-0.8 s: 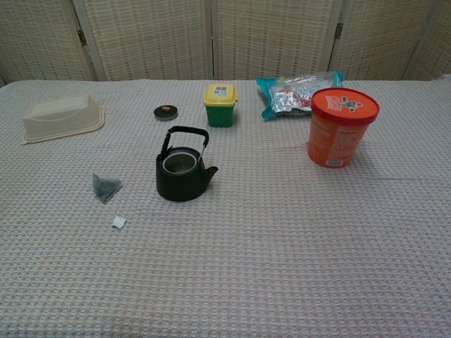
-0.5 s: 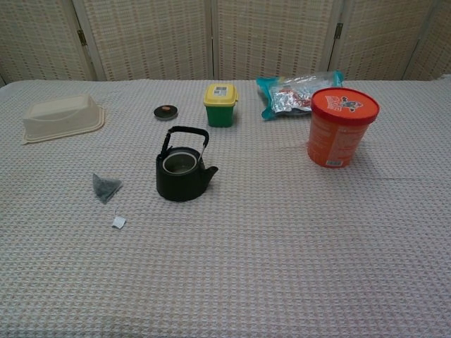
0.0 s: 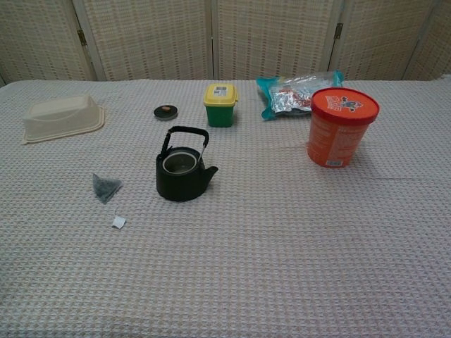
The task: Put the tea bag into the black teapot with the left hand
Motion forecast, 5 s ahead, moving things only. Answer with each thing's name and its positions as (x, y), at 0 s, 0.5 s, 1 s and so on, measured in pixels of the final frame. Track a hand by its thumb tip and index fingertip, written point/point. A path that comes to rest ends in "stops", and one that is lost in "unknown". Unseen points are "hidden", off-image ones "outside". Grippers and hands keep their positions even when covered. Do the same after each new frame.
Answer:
pyramid tea bag: (106, 188) (106, 188) (106, 188) (106, 188) (106, 188) (106, 188) (106, 188) (106, 188) (106, 188) (101, 188) (140, 183)
left robot hand: outside (78, 224)/(102, 198) (104, 225)/(128, 204) (118, 234)/(138, 215) (116, 234)/(132, 217) (114, 233)/(125, 219) (116, 229)/(121, 221) (116, 225)/(115, 222) (108, 213)/(109, 211) (106, 166)/(106, 164) (128, 104)/(129, 101)

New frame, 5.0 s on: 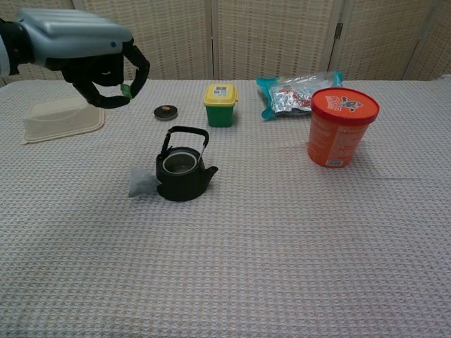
pyramid tea bag: (143, 182) (168, 169) (187, 159) (182, 159) (177, 161) (175, 161) (175, 161) (175, 161) (175, 162) (175, 165) (175, 167)
left robot hand: (130, 100)/(131, 97) (158, 82)/(160, 80) (182, 72)/(185, 69) (161, 85)/(164, 82) (115, 113)/(123, 111) (66, 157)/(110, 106) (73, 156)/(137, 127) (125, 143)/(175, 137) (144, 152)/(185, 151) (143, 170)/(182, 166) (147, 161)/(188, 158)

